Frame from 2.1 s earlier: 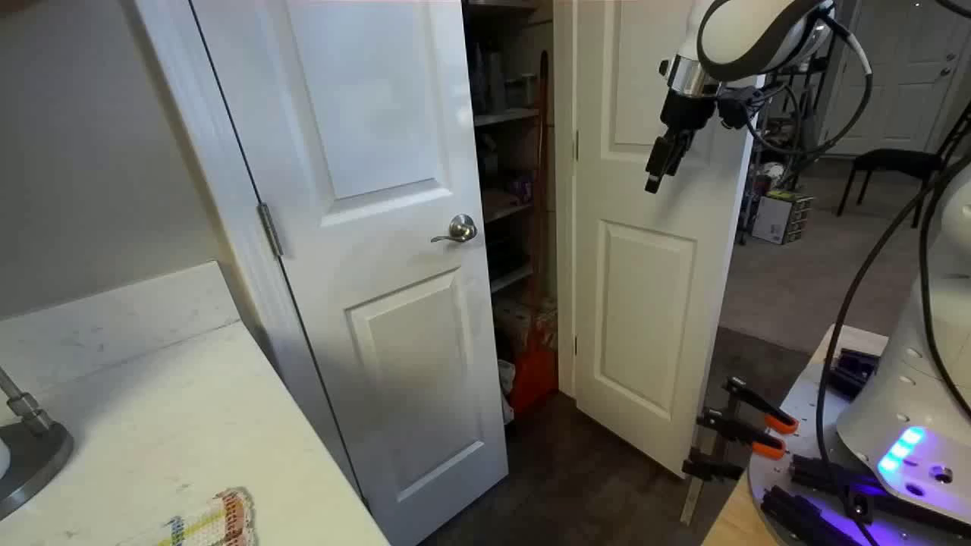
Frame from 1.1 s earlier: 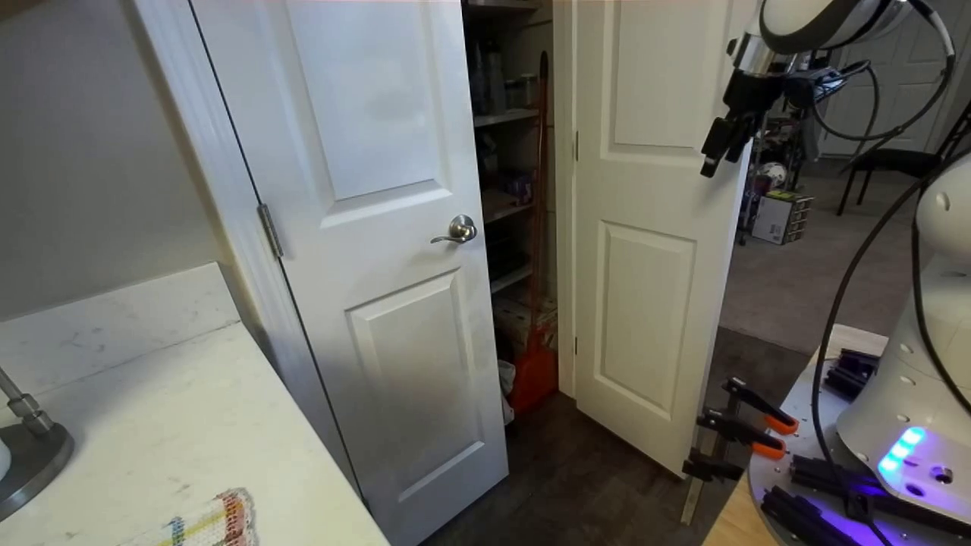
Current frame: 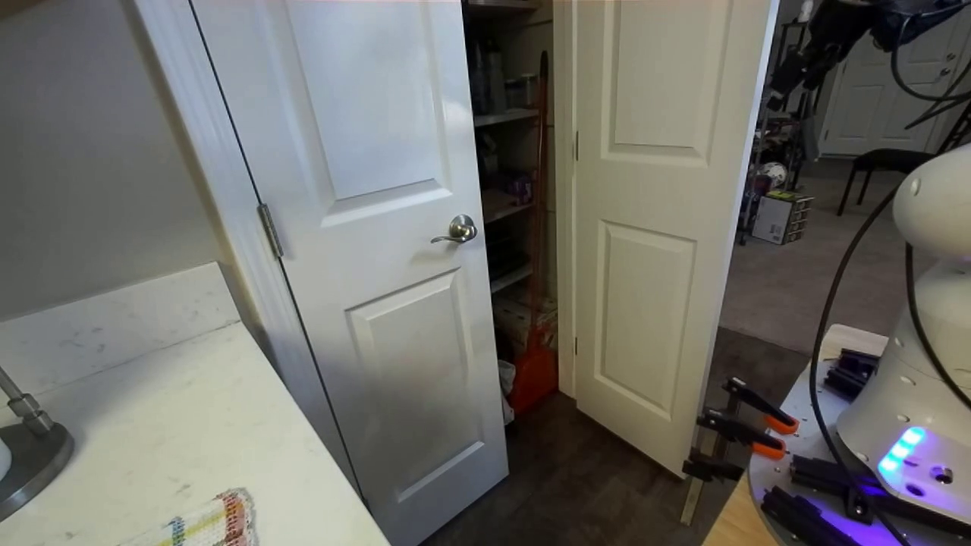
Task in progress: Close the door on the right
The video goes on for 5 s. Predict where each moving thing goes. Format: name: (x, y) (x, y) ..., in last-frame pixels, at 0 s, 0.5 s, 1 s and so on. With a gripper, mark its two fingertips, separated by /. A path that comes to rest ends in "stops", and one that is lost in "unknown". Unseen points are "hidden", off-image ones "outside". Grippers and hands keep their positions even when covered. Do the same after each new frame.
gripper: (808, 90)/(773, 109) (814, 54)/(777, 73) (806, 33)/(768, 52) (761, 17)/(728, 34) (730, 13)/(698, 29) (785, 3)/(746, 21) outside (785, 50)/(747, 62) (760, 53)/(726, 60) (752, 52)/(719, 59) (771, 66)/(738, 76)

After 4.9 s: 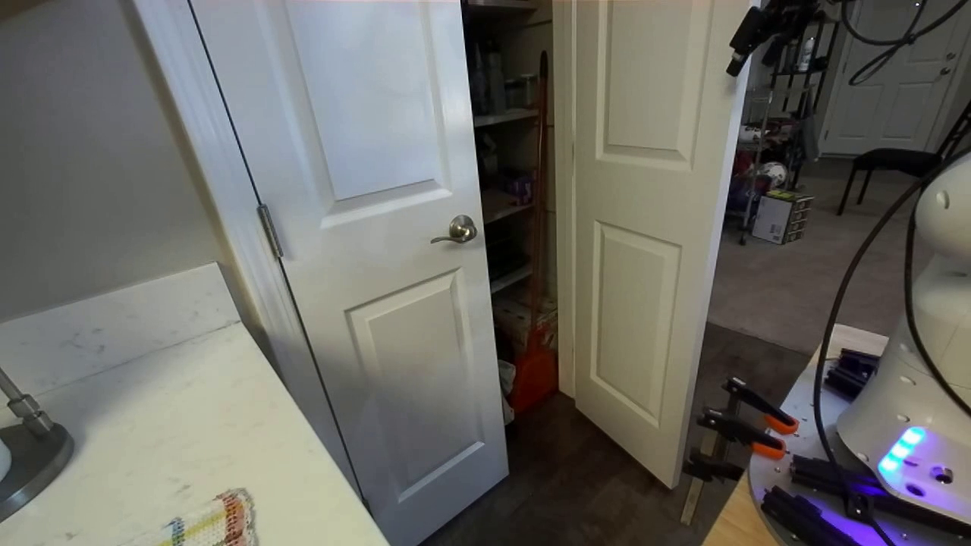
white paneled door: (651, 209) (649, 210) (647, 210) (643, 211) (622, 219) (598, 225) (587, 229) stops
gripper: (765, 65)/(733, 74) (782, 64)/(748, 78) (755, 49)/(722, 64) (730, 55)/(700, 61) (685, 83)/(658, 80) (644, 116)/(622, 110) (656, 119)/(635, 124) (654, 94)/(630, 111) (628, 93)/(604, 114) stops

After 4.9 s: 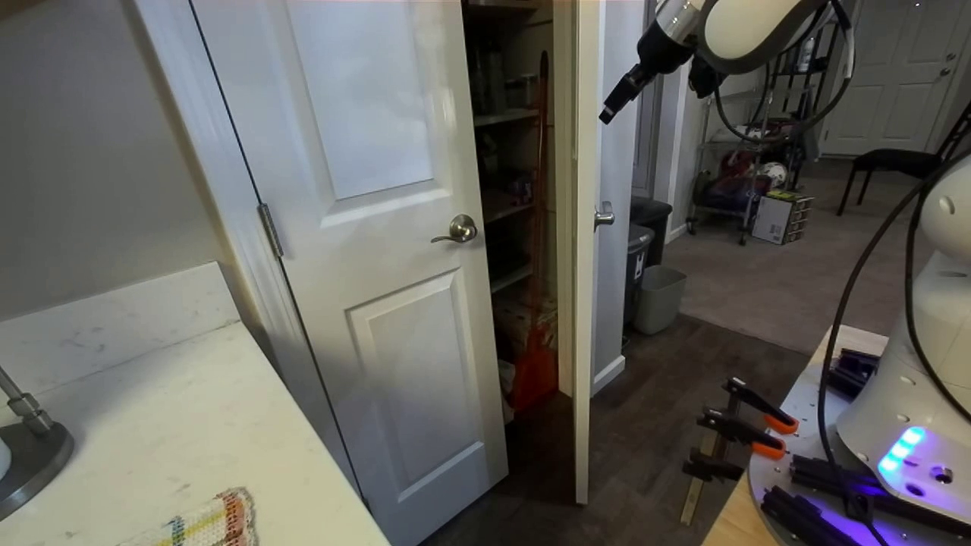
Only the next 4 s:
white paneled door: (587, 229) (587, 229) (580, 232) (560, 226) (548, 223) (543, 221) (540, 220) stops
gripper: (628, 99)/(604, 120) (625, 79)/(603, 105) (591, 59)/(574, 92) (555, 67)/(535, 93) (507, 77)/(485, 98) (520, 70)/(498, 91) (517, 61)/(494, 81) (494, 59)/(471, 78) (483, 59)/(460, 78)

